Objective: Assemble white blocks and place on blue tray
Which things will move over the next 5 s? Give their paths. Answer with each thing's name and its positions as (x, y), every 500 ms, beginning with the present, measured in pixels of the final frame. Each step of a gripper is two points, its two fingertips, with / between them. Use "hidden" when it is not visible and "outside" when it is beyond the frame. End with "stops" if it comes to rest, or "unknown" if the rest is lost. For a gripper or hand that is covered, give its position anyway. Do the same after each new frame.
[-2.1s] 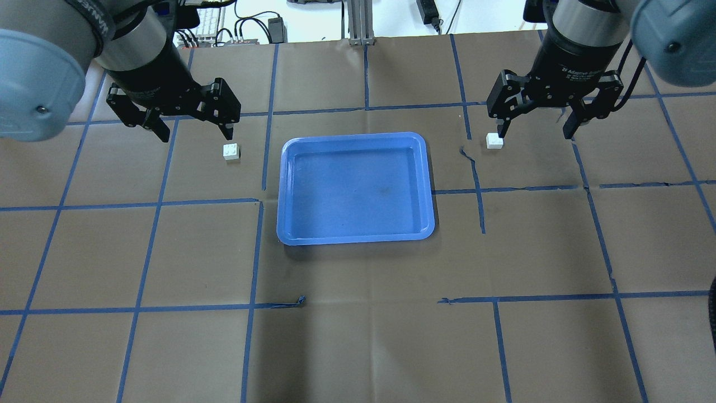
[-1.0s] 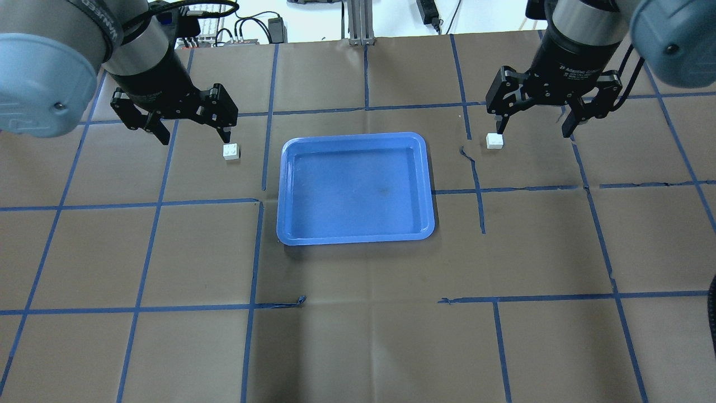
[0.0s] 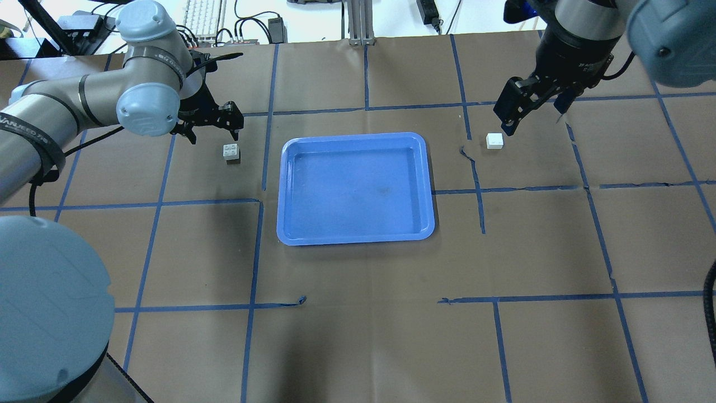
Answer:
small white block: (230, 151) (230, 151) (230, 149) (228, 143) (282, 152) (323, 176) (334, 186) (340, 192) (346, 198) stops
robot's left gripper: (196, 141)/(236, 137) (212, 153)/(247, 150) (223, 155)/(241, 154) (226, 146)/(240, 147) (273, 150)/(282, 160) (323, 173)/(326, 186) (343, 193)/(344, 206) (347, 195)/(348, 209) (346, 177)/(349, 208) (330, 150)/(337, 189) (262, 138)/(278, 178)
robot's right gripper: (508, 131)/(556, 111) (525, 129)/(546, 92) (550, 117)/(546, 77) (536, 122)/(527, 87) (519, 141)/(511, 109) (511, 152)/(504, 122) (509, 156)/(502, 126) (507, 155)/(500, 125) (504, 158)/(497, 130) (499, 154)/(495, 138) (501, 143)/(499, 131)

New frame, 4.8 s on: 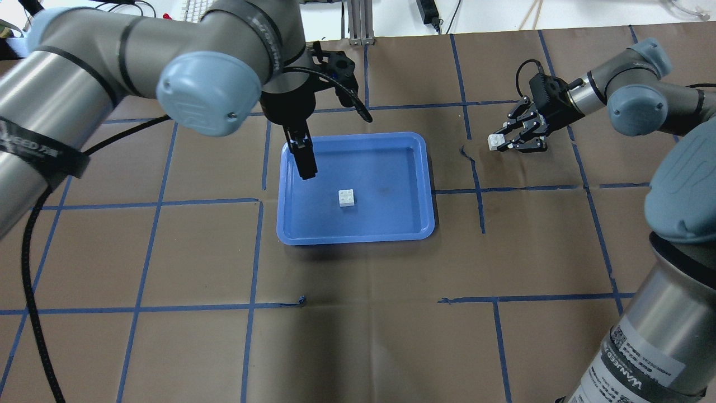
small white block: (496, 141) (481, 133) (456, 132) (408, 150) (369, 176) (361, 187) (360, 189) (360, 191) stops
robot's left gripper: (295, 139)/(308, 179) (216, 140)/(243, 176) (189, 126)/(243, 133) (173, 126)/(231, 118) (169, 130)/(227, 121) stops
robot's right gripper: (499, 148)/(497, 136) (499, 134)/(496, 122) (462, 141)/(459, 127) (409, 159)/(409, 145) (369, 184)/(370, 170) (363, 196)/(364, 182) (363, 198)/(364, 184) (362, 198)/(363, 185) (362, 201)/(363, 187) stops

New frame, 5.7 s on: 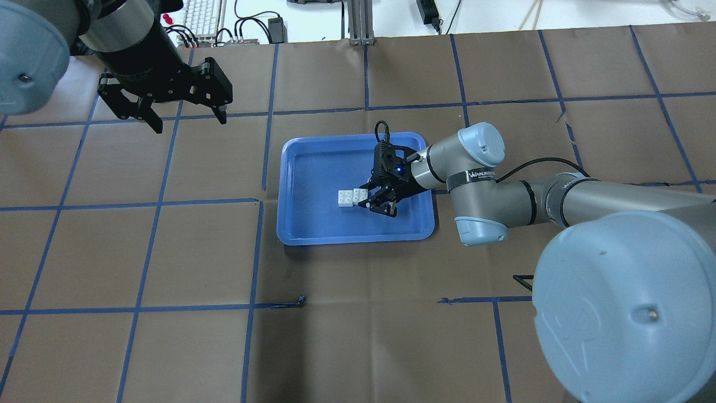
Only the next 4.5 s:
robot's right gripper: (362, 204)/(363, 190) (362, 204)/(363, 191) (362, 205)/(363, 190) (362, 206)/(363, 188) (362, 206)/(364, 182) (365, 195)/(373, 161) (399, 173)/(418, 143) (461, 144)/(501, 124) (500, 122)/(559, 119) (506, 114)/(570, 117)

